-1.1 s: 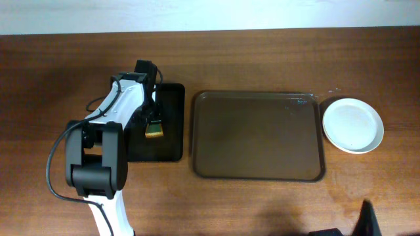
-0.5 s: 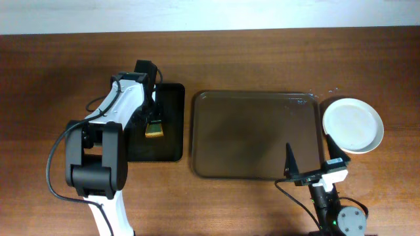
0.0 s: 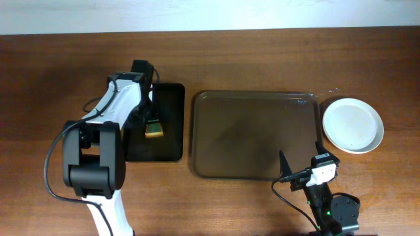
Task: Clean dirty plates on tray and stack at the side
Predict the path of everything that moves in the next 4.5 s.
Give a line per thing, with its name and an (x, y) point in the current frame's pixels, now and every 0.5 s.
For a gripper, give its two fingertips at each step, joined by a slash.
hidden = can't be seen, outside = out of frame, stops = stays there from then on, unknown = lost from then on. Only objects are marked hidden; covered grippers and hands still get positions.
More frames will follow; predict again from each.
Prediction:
robot's left gripper: (136, 126)/(164, 122) (121, 100)/(154, 94) (47, 189)/(96, 181) (61, 146)/(105, 146) (99, 154)/(132, 147) (103, 153)/(136, 148) stops

